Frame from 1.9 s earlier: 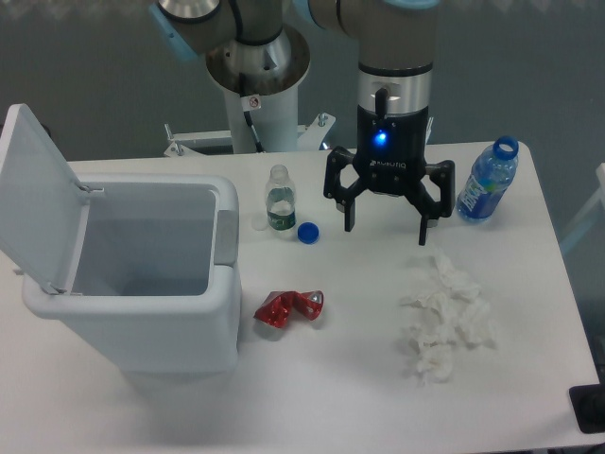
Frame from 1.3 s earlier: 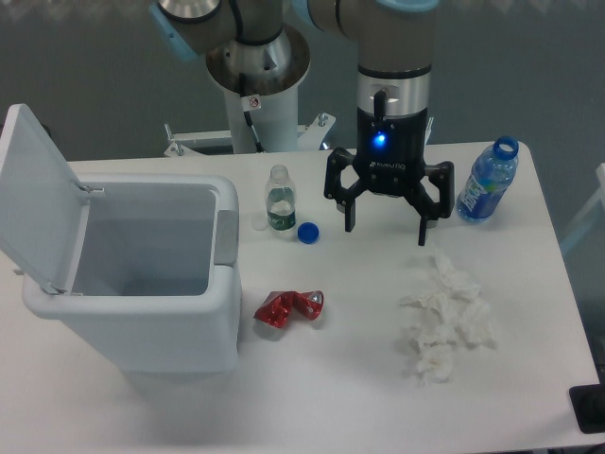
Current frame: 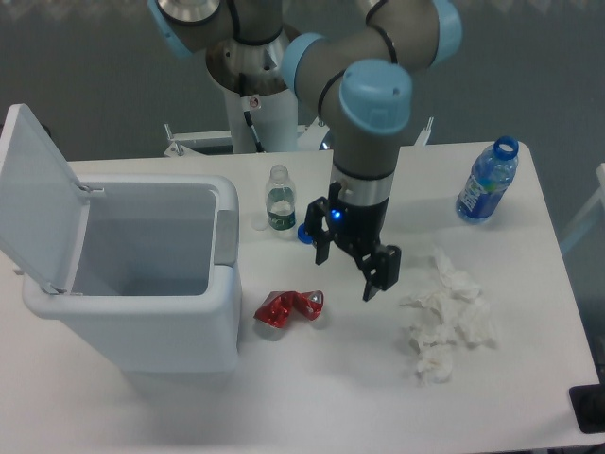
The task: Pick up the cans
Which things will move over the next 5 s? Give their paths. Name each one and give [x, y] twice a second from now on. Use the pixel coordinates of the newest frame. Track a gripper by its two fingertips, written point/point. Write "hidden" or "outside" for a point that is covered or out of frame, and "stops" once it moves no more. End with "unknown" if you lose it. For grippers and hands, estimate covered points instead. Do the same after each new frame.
gripper: [365, 296]/[321, 263] [350, 316]/[324, 273] [334, 317]/[317, 272] [319, 323]/[305, 278] [324, 321]/[311, 276] [321, 322]/[308, 277] [320, 321]/[309, 278] [319, 323]/[307, 279] [320, 322]/[309, 281] [321, 320]/[310, 284] [321, 318]/[310, 289]

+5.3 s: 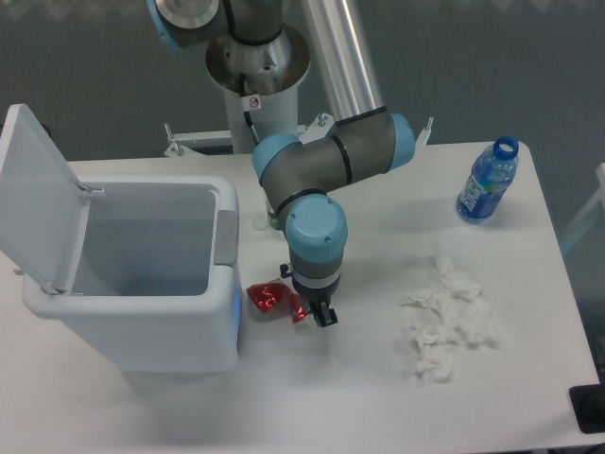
gripper: [320, 316]/[311, 291] [320, 316]/[311, 292] [336, 338]/[319, 294] [375, 323]/[341, 284] [377, 284]/[325, 282] [371, 278]/[325, 297] [360, 288]/[315, 311] [340, 301]/[295, 324] [325, 303]/[281, 325] [322, 304]/[282, 323] [320, 308]/[290, 321]

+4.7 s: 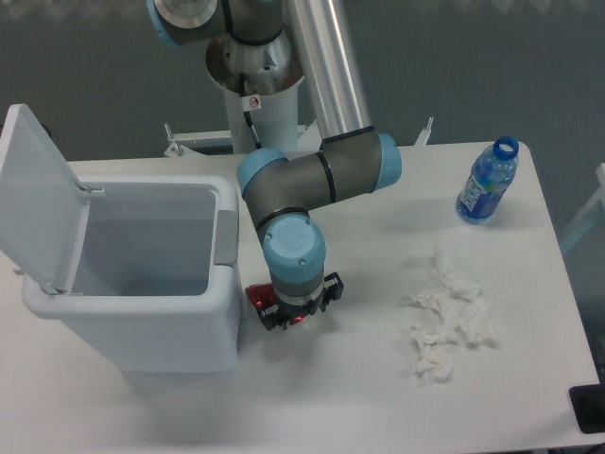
crushed red can: [279, 302] [275, 298] [274, 294] [279, 288] stops
white lidded trash bin: [128, 262] [128, 262] [128, 262] [128, 262] [128, 262] [128, 262] [128, 262] [128, 262] [114, 258] [101, 253] [101, 253]
gripper: [320, 307]/[285, 323] [319, 309]/[291, 320] [315, 311]/[295, 319] [323, 311]/[299, 321] [382, 320]/[327, 330] [408, 322]/[355, 303] [411, 322]/[361, 297] [405, 326]/[353, 305] [354, 345]/[316, 308] [315, 343]/[301, 296] [292, 333]/[289, 285]

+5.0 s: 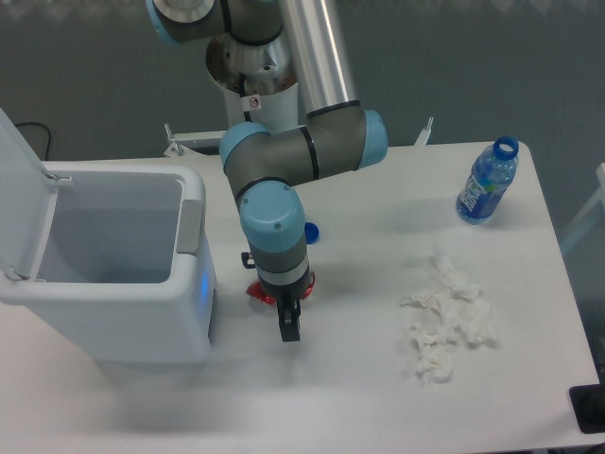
crushed red can: [280, 288] [287, 282] [287, 282] [287, 282] [287, 282] [287, 282] [287, 282] [287, 282] [287, 282] [288, 283] [299, 297]
gripper: [292, 333]/[289, 285] [309, 323]/[308, 276] [311, 308]/[307, 262] [304, 289]/[301, 243] [303, 293]/[300, 247] [303, 294]/[301, 248] [309, 292]/[306, 247] [310, 295]/[307, 250] [310, 292]/[307, 256] [309, 287]/[307, 261] [319, 299]/[317, 274]

